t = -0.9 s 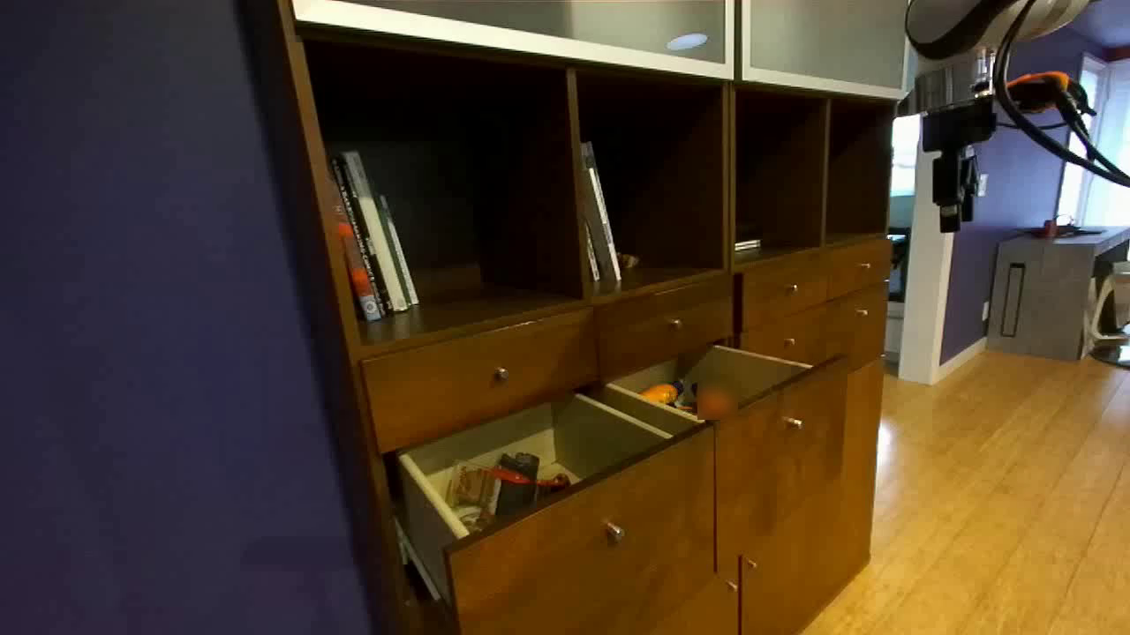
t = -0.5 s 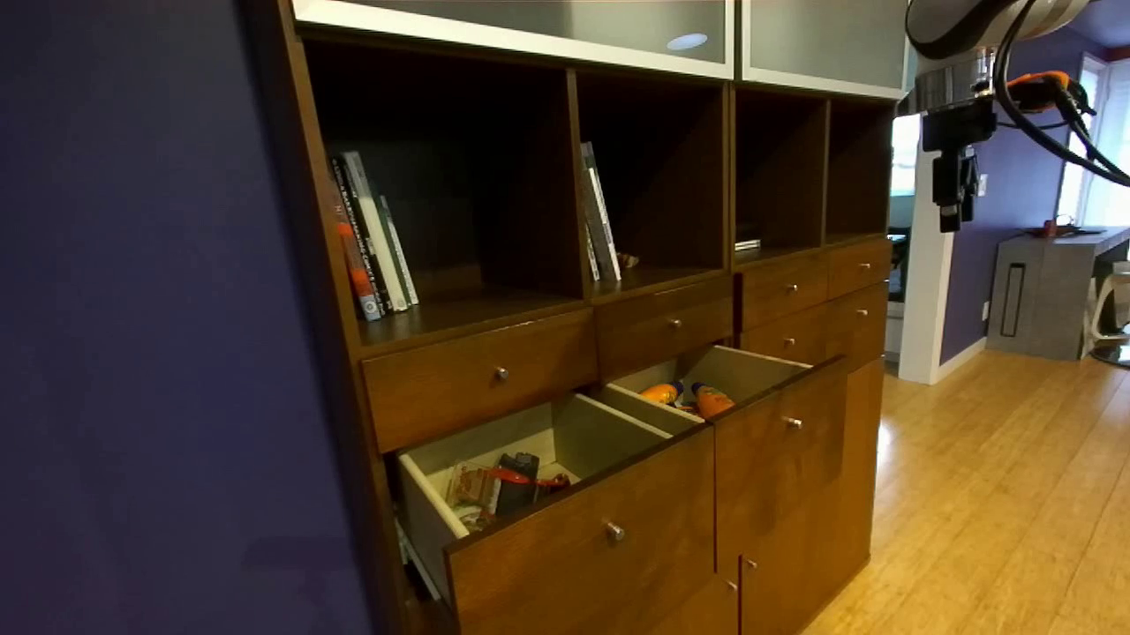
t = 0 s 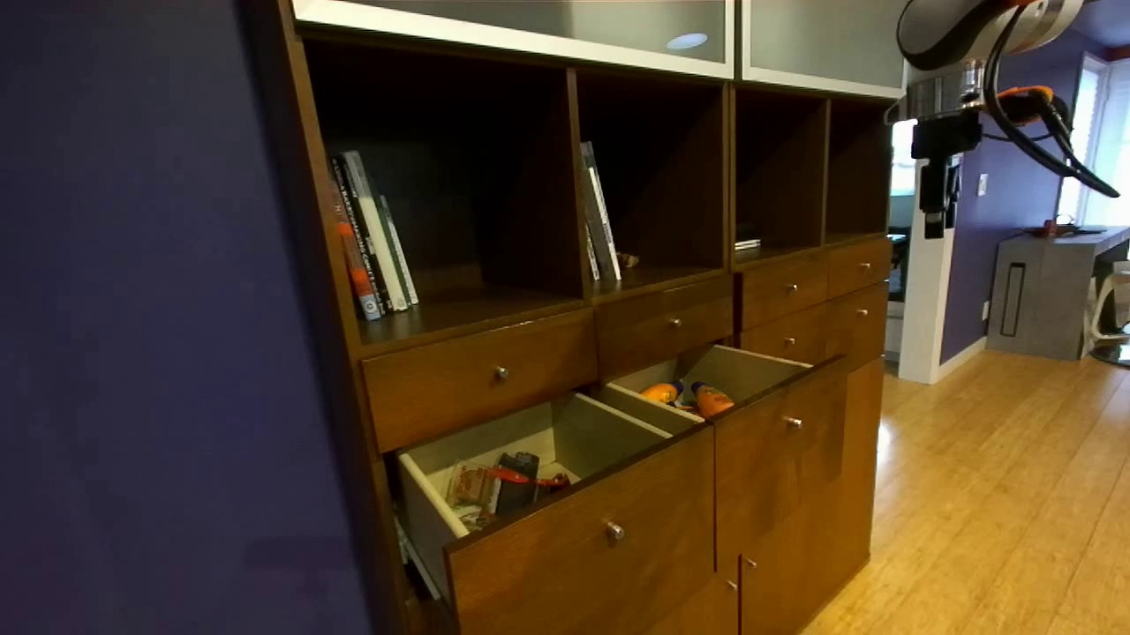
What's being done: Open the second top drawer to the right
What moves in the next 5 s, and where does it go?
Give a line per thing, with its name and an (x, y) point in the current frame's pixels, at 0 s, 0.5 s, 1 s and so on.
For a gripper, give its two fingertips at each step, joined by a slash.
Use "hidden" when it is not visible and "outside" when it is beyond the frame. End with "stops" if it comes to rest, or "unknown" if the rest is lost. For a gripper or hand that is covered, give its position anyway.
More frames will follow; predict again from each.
gripper: (948, 228)/(937, 238) (901, 278)/(885, 288) (863, 309)/(839, 319) (854, 314)/(830, 324) (842, 322)/(818, 331) (829, 329)/(805, 337) (816, 331)/(794, 338) (803, 340)/(792, 343) (798, 340)/(789, 342) (794, 342)/(791, 343) (810, 344)/(807, 345)

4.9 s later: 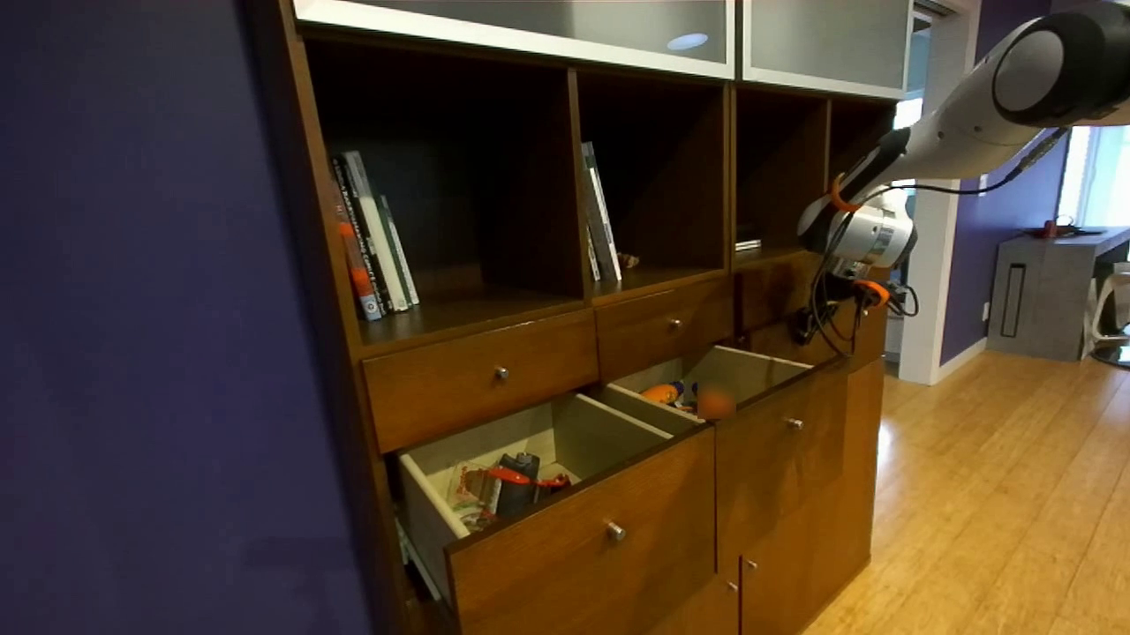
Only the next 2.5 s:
brown wooden drawer with metal knob: (791, 355) (834, 362) (863, 369) stops
gripper: (805, 343)/(802, 344) (866, 353)/(863, 354) (913, 361)/(909, 362) (926, 365)/(918, 368) (959, 330)/(935, 337) (917, 257)/(881, 260)

